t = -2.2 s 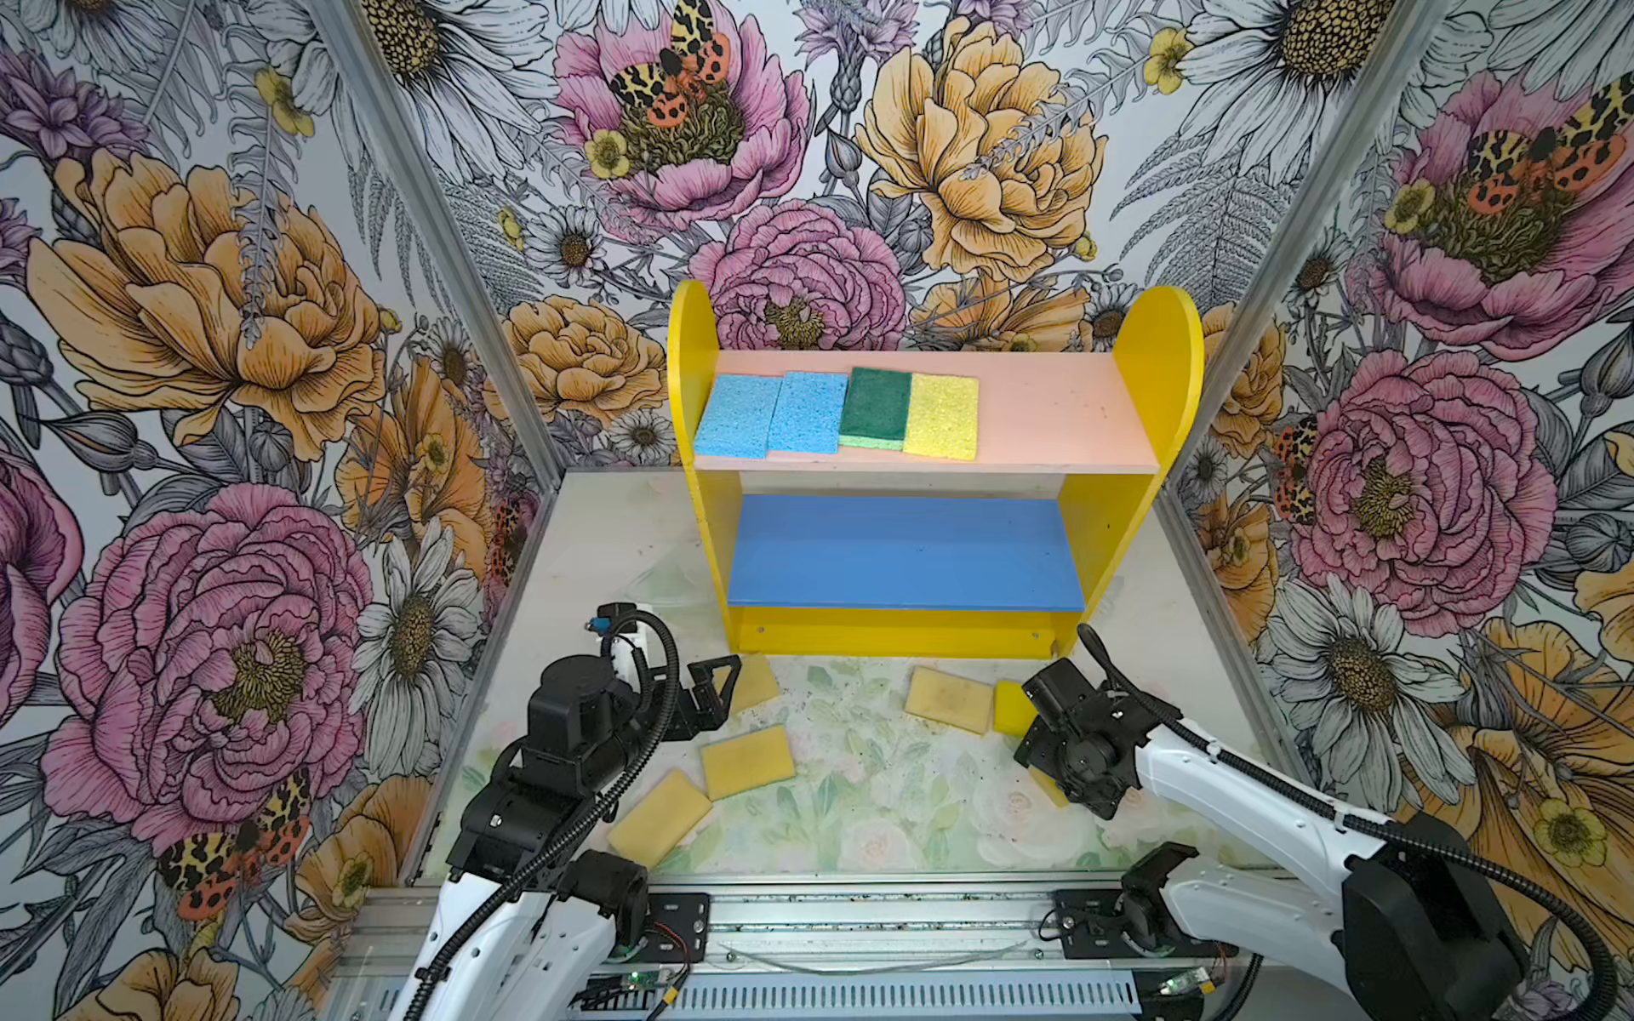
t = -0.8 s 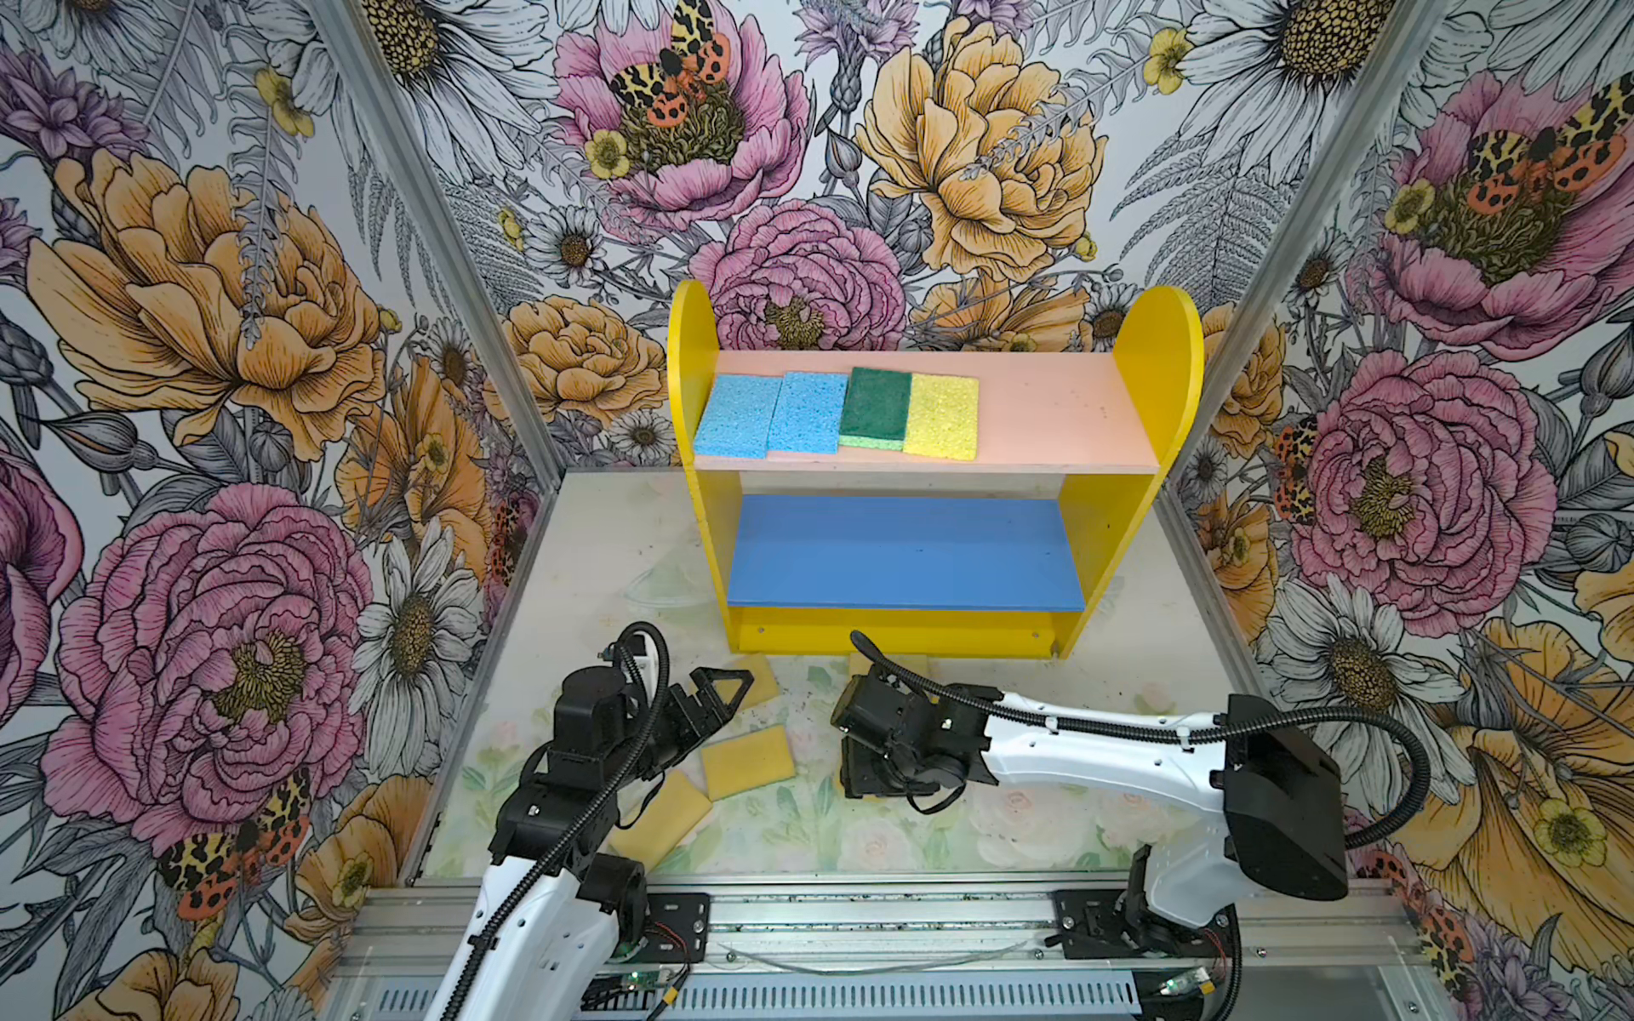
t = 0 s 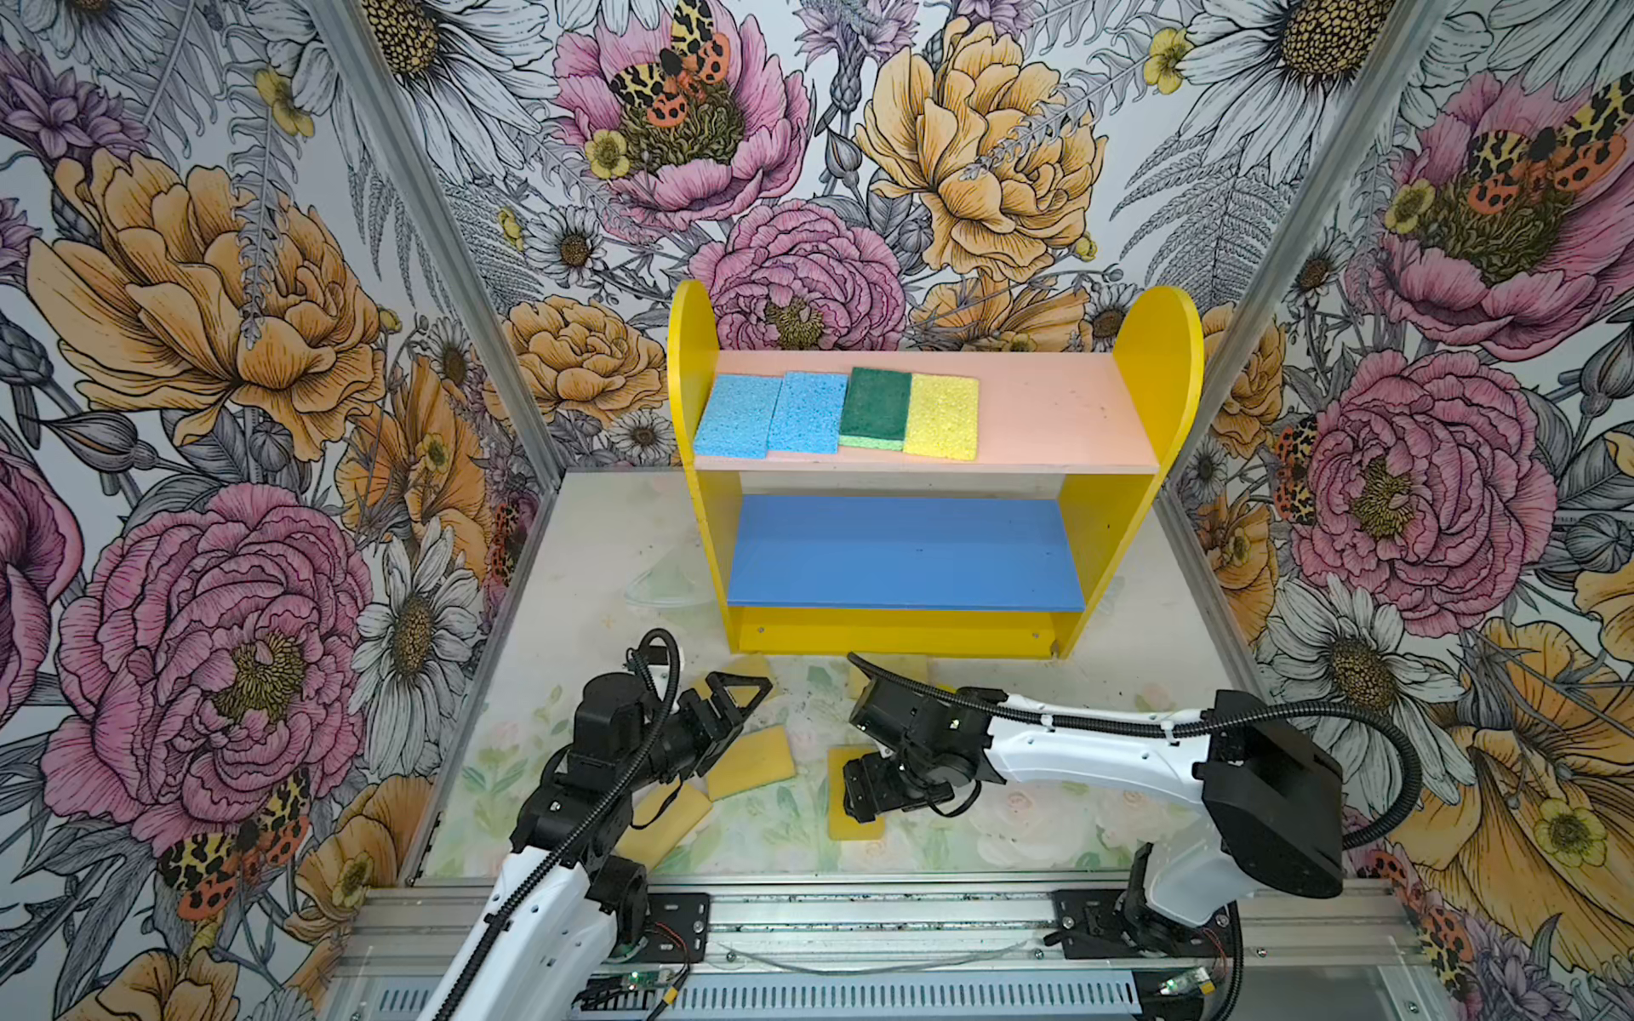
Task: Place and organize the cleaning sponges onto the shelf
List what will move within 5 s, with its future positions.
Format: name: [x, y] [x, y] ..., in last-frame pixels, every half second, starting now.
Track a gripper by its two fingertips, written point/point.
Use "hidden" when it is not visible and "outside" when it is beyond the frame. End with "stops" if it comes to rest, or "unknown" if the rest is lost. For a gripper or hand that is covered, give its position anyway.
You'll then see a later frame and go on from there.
thick golden-yellow sponge: [855, 791] [855, 791] [850, 789] [863, 730] [868, 710] [858, 694] [860, 690] [854, 673] [848, 663] [856, 633] [898, 564]
robot's left gripper: [742, 723]/[769, 685] [742, 725]/[768, 686] [743, 726]/[770, 688] [758, 716]/[782, 684] [802, 708]/[825, 682] [837, 693]/[853, 680] [848, 677]/[850, 674] [840, 660]/[842, 657] [834, 653]/[836, 650] [811, 654]/[822, 639] [754, 651]/[771, 638]
robot's right gripper: [848, 808]/[901, 795] [865, 800]/[888, 799] [868, 793]/[869, 793] [879, 740]/[880, 740] [888, 719]/[889, 719] [877, 705]/[878, 705] [874, 704]/[883, 706] [869, 702]/[888, 707] [862, 707]/[873, 709] [880, 691]/[881, 691] [932, 560]/[933, 560]

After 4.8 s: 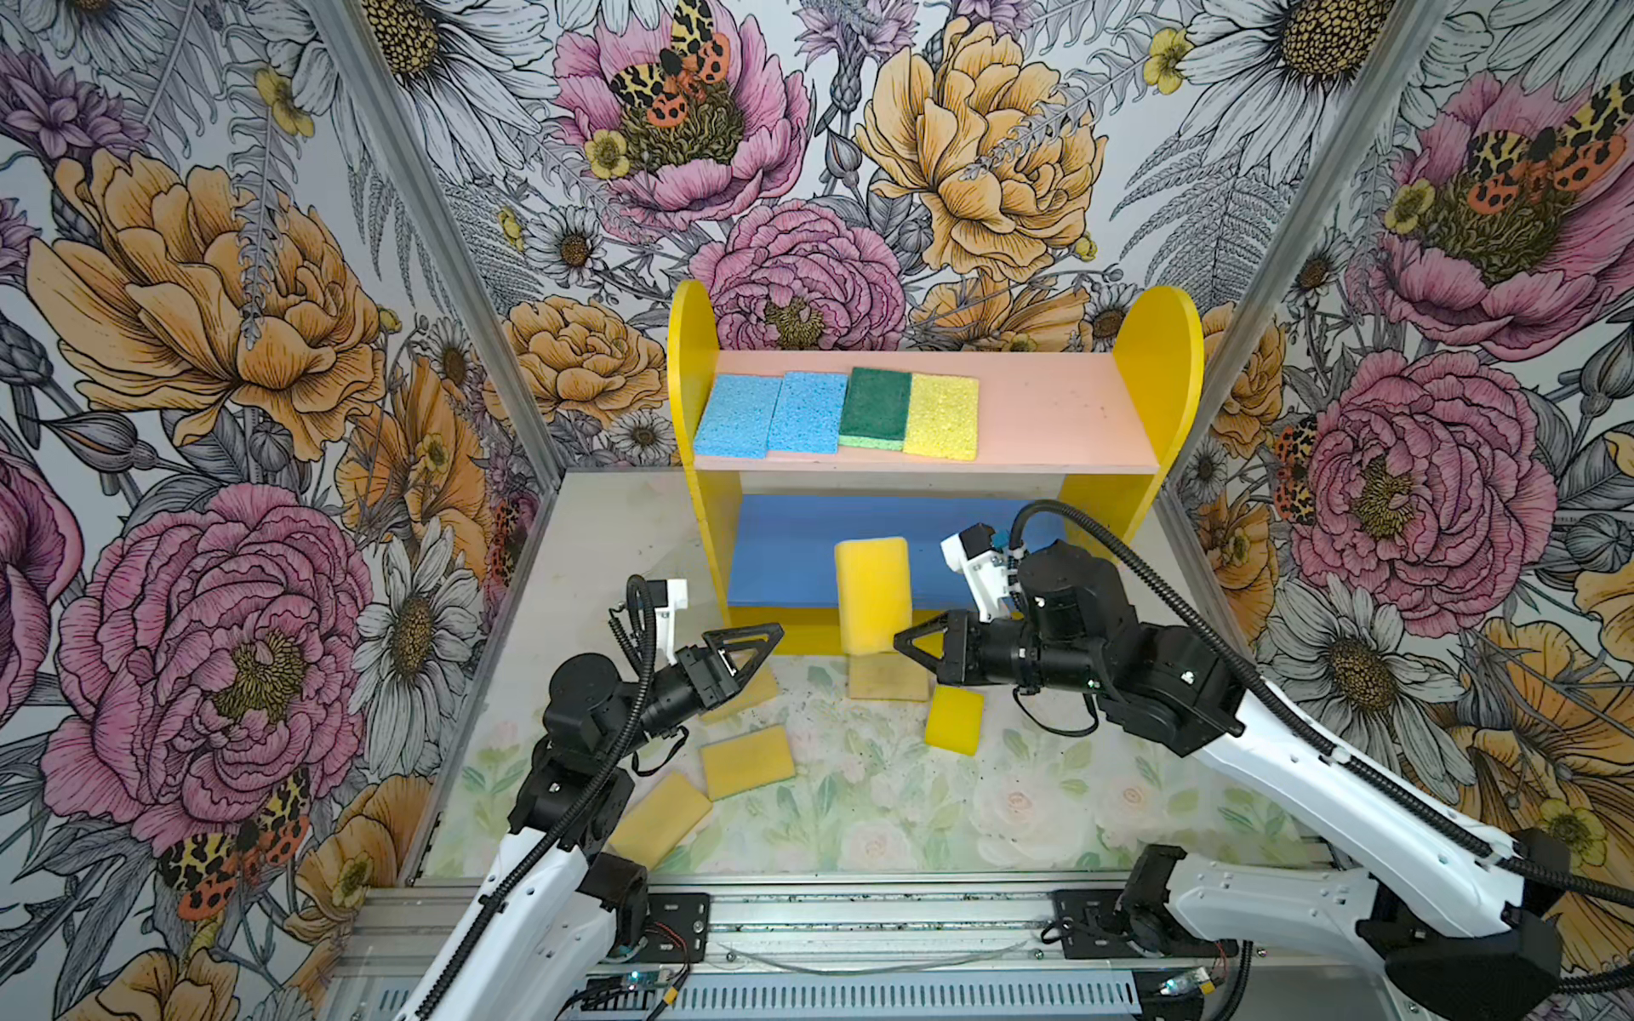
thick golden-yellow sponge: [873, 595] [936, 517] [998, 439] [1029, 412] [1029, 409] [1023, 416] stops
robot's left gripper: [766, 645]/[781, 631] [749, 665]/[769, 649] [747, 678]/[770, 660] [746, 678]/[769, 658] [745, 679]/[767, 658] [746, 684]/[768, 662] [746, 684]/[768, 662] [745, 685]/[767, 662] [745, 685]/[767, 662] [745, 686]/[767, 664] [754, 700]/[777, 675]
robot's right gripper: [897, 639]/[898, 639] [1002, 448]/[1003, 448] [1037, 460]/[1038, 460] [1045, 462]/[1046, 463] [1057, 458]/[1058, 459] [1032, 439]/[1058, 451] [1021, 425]/[1053, 440] [1007, 411]/[1045, 428] [1017, 406]/[1058, 422] [1011, 464]/[1053, 472] [976, 675]/[1014, 682]

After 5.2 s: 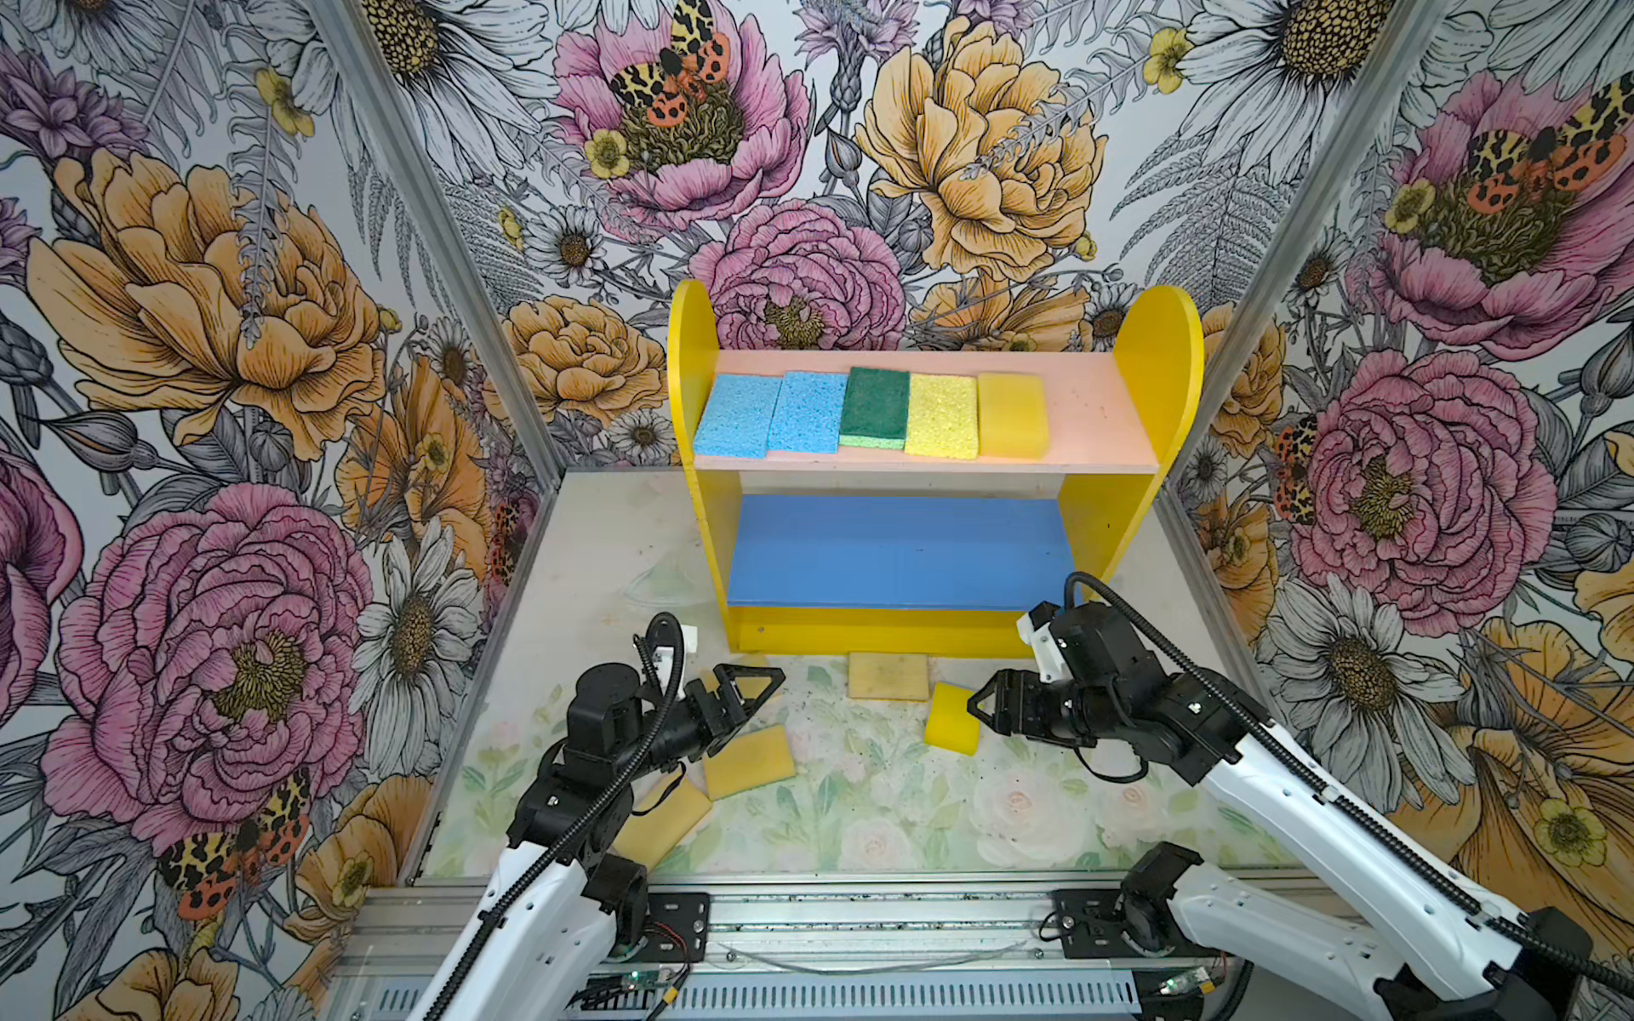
small bright yellow sponge: [955, 717] [955, 717] [955, 717] [944, 718] [893, 713] [809, 694] [792, 682] [792, 682] [800, 639] [798, 590] [785, 563]
robot's left gripper: [757, 704]/[782, 676] [768, 713]/[796, 683] [767, 712]/[795, 681] [768, 709]/[796, 679] [803, 707]/[826, 681] [805, 689]/[811, 680] [790, 675]/[793, 671] [788, 676]/[792, 671] [747, 688]/[764, 663] [691, 712]/[724, 678] [672, 703]/[714, 673]
robot's right gripper: [970, 706]/[1009, 714] [952, 727]/[988, 738] [960, 726]/[983, 736] [967, 727]/[967, 728] [894, 702]/[895, 702] [823, 705]/[827, 706] [814, 706]/[832, 707] [814, 705]/[821, 706] [824, 670]/[825, 671] [821, 599]/[821, 600] [800, 583]/[801, 584]

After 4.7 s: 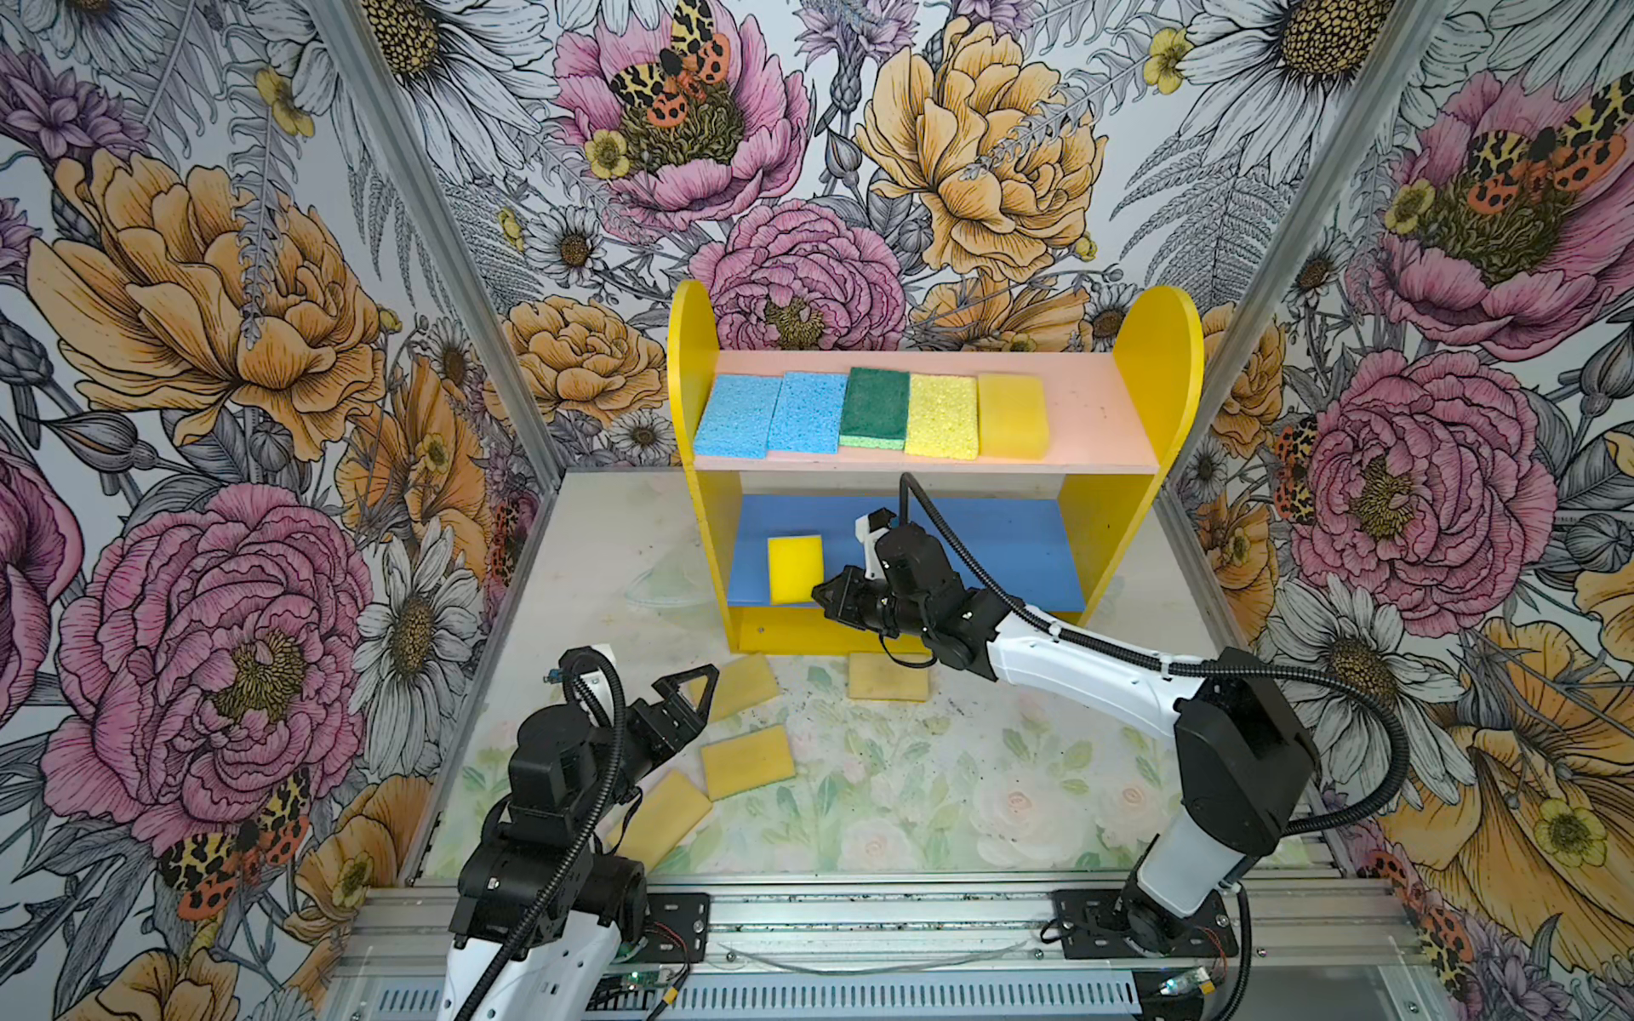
small bright yellow sponge: [797, 569] [778, 562] [765, 564] stops
flat tan sponge: [888, 676] [888, 676] [888, 676] [888, 676] [888, 676] [888, 676] [888, 676] [888, 676] [884, 673] [872, 676] [849, 688]
robot's left gripper: [676, 702]/[714, 670] [671, 705]/[713, 676] [672, 707]/[715, 678] [673, 707]/[716, 678] [673, 707]/[716, 678] [676, 708]/[718, 679] [728, 722]/[766, 692] [755, 724]/[792, 697] [745, 717]/[780, 688] [753, 729]/[788, 701] [780, 722]/[807, 699]
robot's right gripper: [814, 592]/[815, 592] [791, 579]/[797, 582] [782, 569]/[803, 579] [766, 560]/[789, 569] [762, 561]/[784, 571] [796, 590]/[820, 599] [887, 690]/[917, 702] [922, 686]/[954, 697] [906, 684]/[927, 691] [914, 684]/[915, 684] [895, 709]/[896, 709]

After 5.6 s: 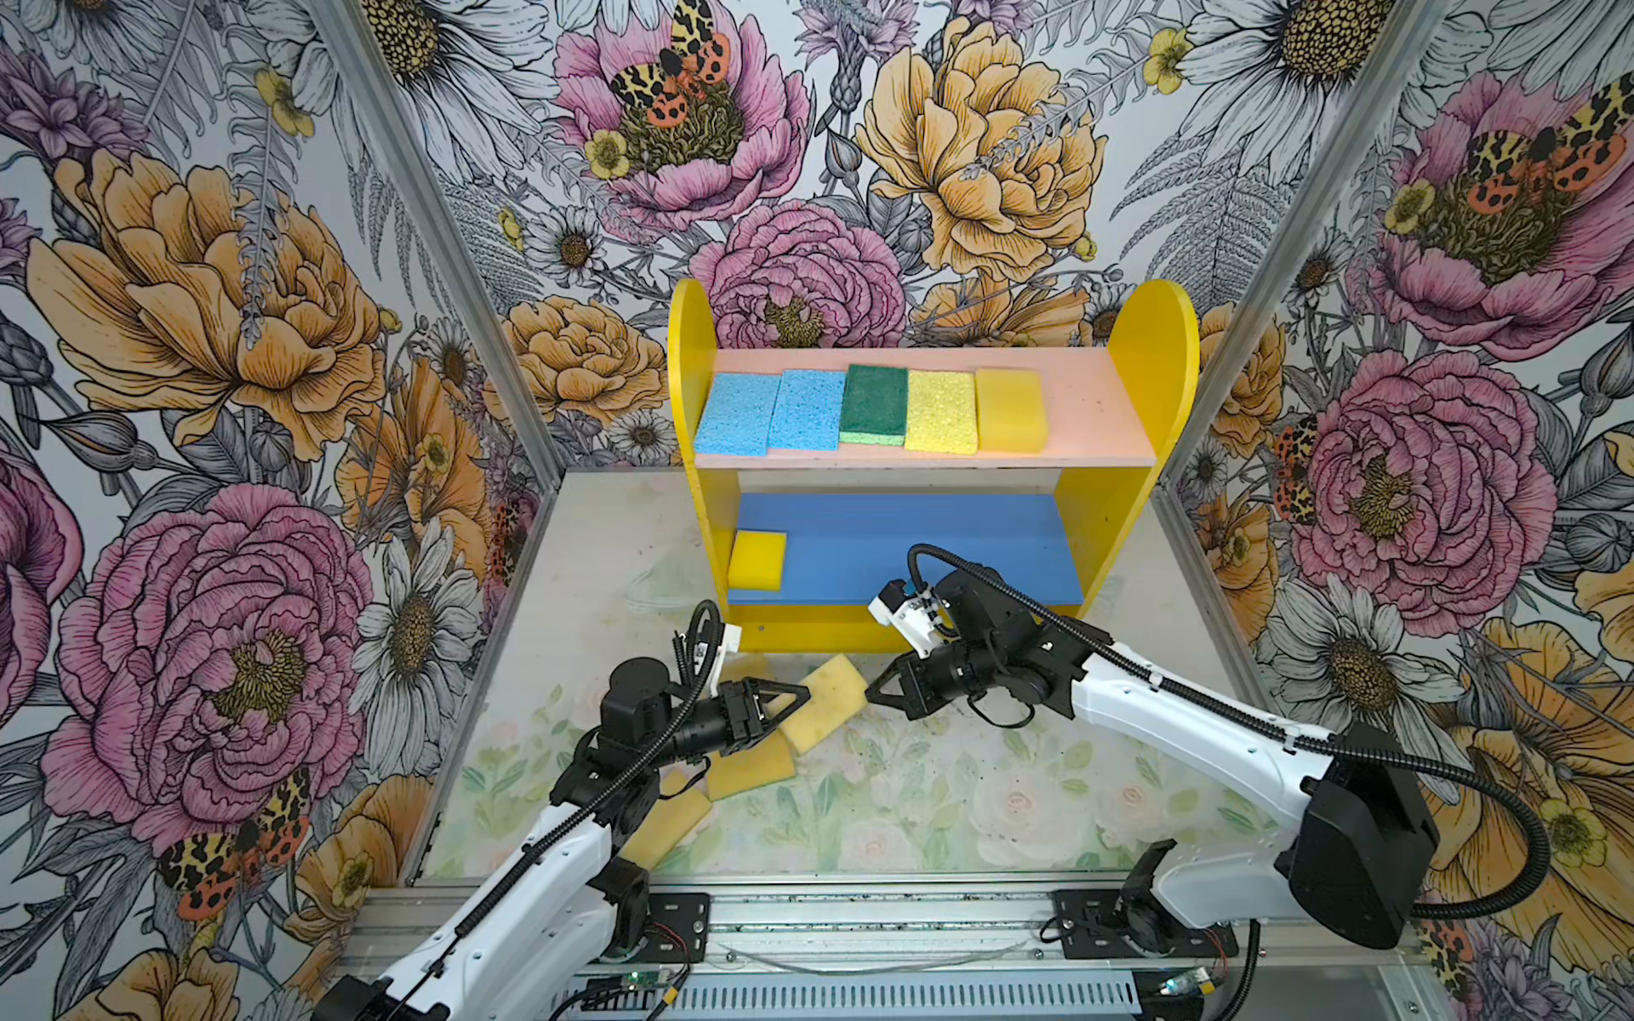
flat tan sponge: [822, 702] [819, 695] [801, 674] [774, 654] [761, 649] [779, 629] [826, 588] [835, 563] [816, 560] stops
robot's left gripper: [799, 703]/[808, 694] [803, 695]/[804, 694] [777, 674]/[778, 673] [756, 663]/[756, 662] [746, 659]/[747, 658] [743, 668]/[751, 651] [698, 676]/[721, 649] [694, 699]/[725, 661] [702, 706]/[730, 669] stops
robot's right gripper: [869, 695]/[869, 695] [867, 694]/[870, 692] [865, 664]/[895, 667] [783, 692]/[816, 697] [763, 684]/[783, 687] [769, 682]/[772, 683] [850, 607]/[852, 608] [846, 587]/[847, 587] [825, 587]/[832, 590] [821, 577]/[842, 584] [815, 565]/[837, 573]

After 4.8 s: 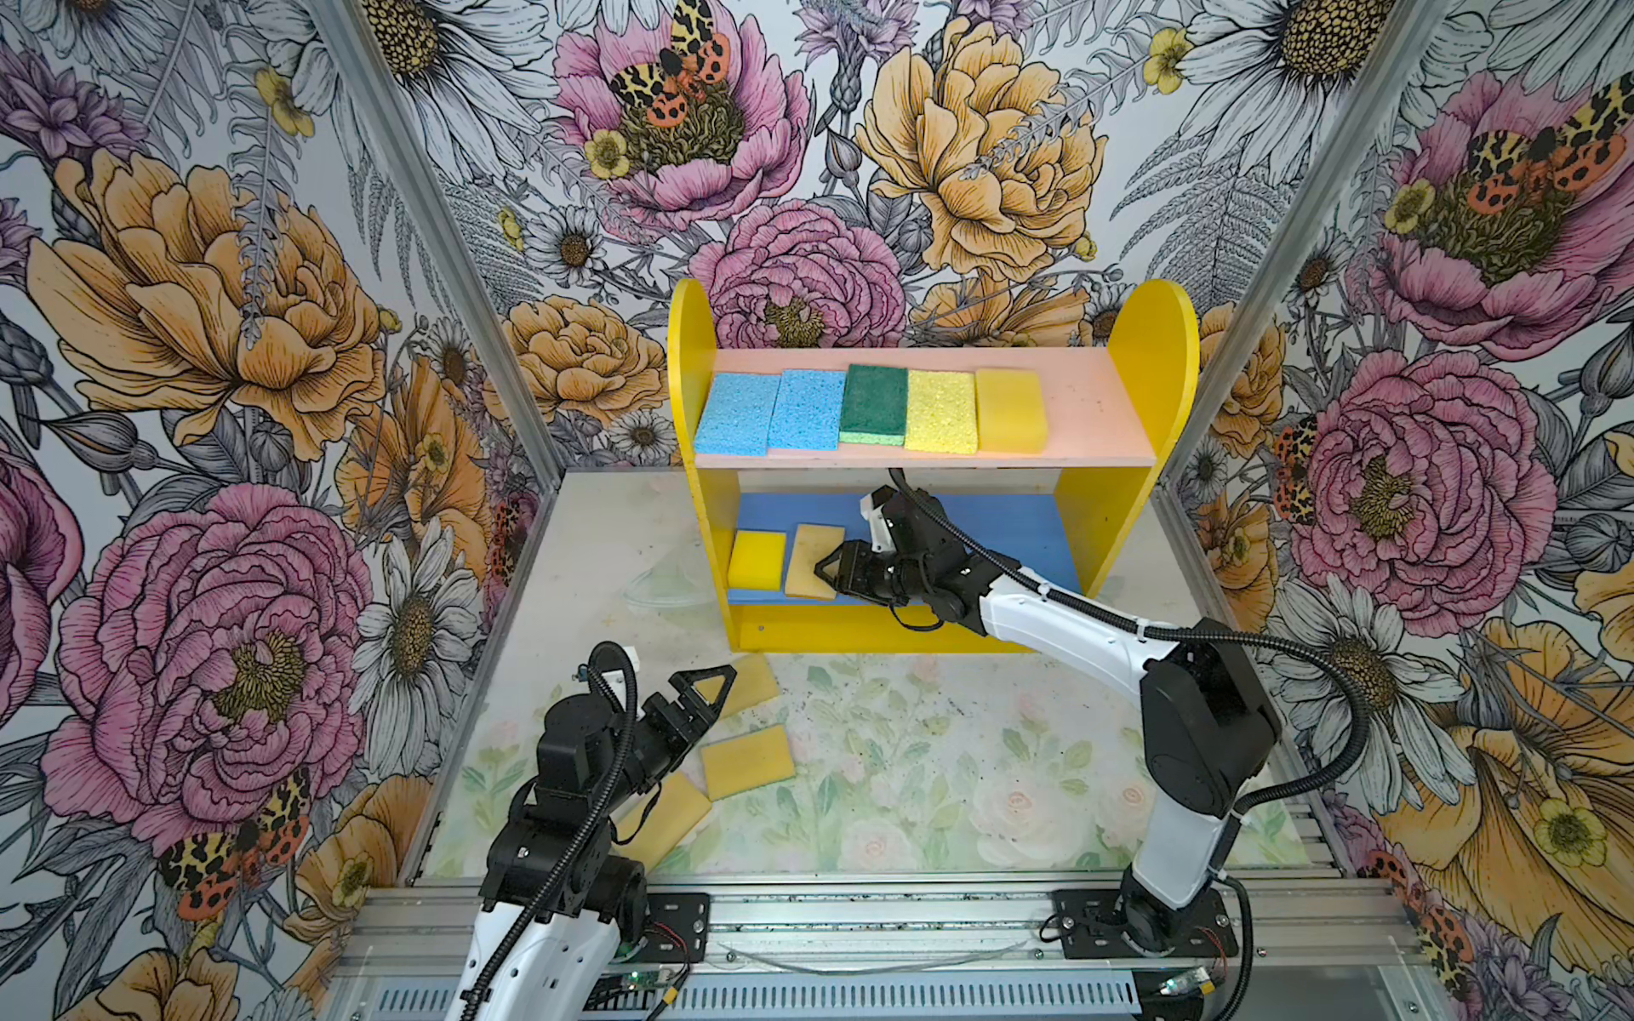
flat tan sponge: [748, 761] [748, 761] [748, 761] [748, 761] [748, 761] [752, 760] [833, 761] [881, 760] stops
robot's left gripper: [703, 709]/[732, 671] [705, 714]/[734, 676] [706, 714]/[734, 677] [705, 729]/[734, 686] [685, 768]/[729, 715] [699, 771]/[747, 721] [783, 759]/[836, 724] [807, 753]/[860, 721] [856, 736]/[905, 712] [861, 762]/[904, 734] [799, 724]/[839, 695]
robot's right gripper: [818, 567]/[839, 575] [812, 564]/[834, 571] [808, 561]/[833, 568] [841, 585]/[866, 592] [805, 728]/[835, 726] [790, 732]/[819, 732] [851, 730]/[878, 734] [902, 742]/[929, 752] [905, 761]/[936, 774] [892, 731]/[921, 745] [903, 731]/[932, 744]

